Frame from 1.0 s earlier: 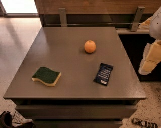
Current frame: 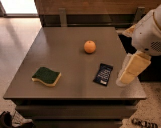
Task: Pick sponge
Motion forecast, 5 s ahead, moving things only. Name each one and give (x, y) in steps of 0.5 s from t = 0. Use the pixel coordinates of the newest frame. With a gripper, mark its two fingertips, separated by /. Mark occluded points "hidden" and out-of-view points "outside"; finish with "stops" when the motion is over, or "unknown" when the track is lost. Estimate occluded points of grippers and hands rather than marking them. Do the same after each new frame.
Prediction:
robot gripper: (119, 84)/(123, 33) (92, 91)/(103, 45) (72, 95)/(88, 56) (68, 94)/(85, 54) (66, 95)/(84, 56) (59, 96)/(76, 58) (53, 96)/(70, 59) (48, 96)/(65, 60) (43, 95)/(59, 61) (43, 90)/(56, 64) (43, 86)/(53, 66)

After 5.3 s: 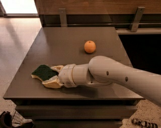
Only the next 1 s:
green and yellow sponge: (45, 74) (44, 74) (43, 70)
robot gripper: (43, 82)/(51, 68) (42, 82)/(50, 67) (41, 79)/(49, 64)

